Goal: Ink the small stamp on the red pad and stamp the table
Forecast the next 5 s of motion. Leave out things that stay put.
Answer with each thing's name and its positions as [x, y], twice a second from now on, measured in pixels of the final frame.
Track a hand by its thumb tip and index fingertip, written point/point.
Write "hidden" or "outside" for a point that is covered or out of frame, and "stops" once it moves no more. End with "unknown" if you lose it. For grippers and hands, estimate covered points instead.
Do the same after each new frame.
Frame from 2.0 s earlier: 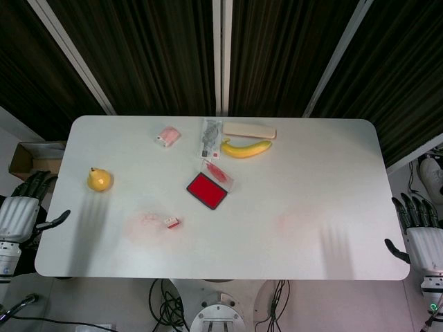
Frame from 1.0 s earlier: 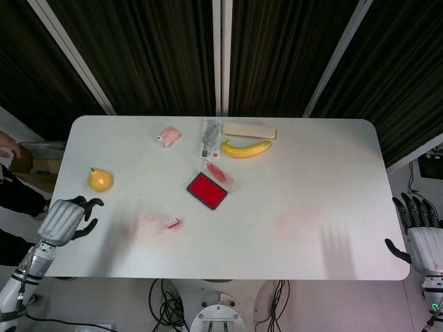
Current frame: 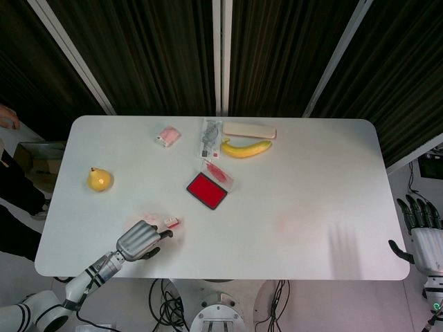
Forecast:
left robot hand: [159, 248]/[172, 236] [156, 246]/[169, 231] [156, 245]/[170, 230] [156, 243]/[170, 228] [154, 241]/[167, 225] [152, 237]/[164, 222] [145, 228]/[151, 218] [159, 231]/[174, 207] [165, 227]/[179, 207] [167, 224]/[177, 210] [168, 222]/[175, 214]
human hand: [8, 127]/[18, 129] [4, 124]/[10, 127] [1, 126]/[6, 128] [0, 129]/[2, 131] [3, 133]/[8, 137] [1, 142]/[5, 147] outside outside outside outside outside

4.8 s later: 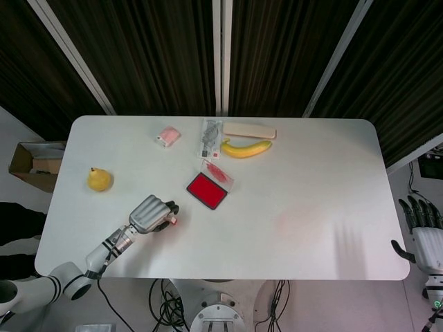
small white and red stamp: [170, 219] [169, 218] [177, 208] [190, 196] [203, 186] [204, 186] [186, 185] [152, 204] [141, 211] stops
left robot hand: [168, 223]/[176, 213] [168, 222]/[173, 214] [176, 212]/[180, 204] [190, 200]/[192, 191] [204, 191]/[207, 181] [206, 190]/[209, 180] [188, 189]/[190, 179] [153, 208]/[154, 199] [143, 215]/[143, 206] [141, 216]/[144, 207] [141, 215]/[147, 204]
right robot hand: [392, 241]/[399, 200] [392, 241]/[400, 200] [392, 241]/[399, 199] [392, 241]/[399, 199] [393, 240]/[400, 199] [393, 239]/[401, 198] [387, 239]/[393, 198] stops

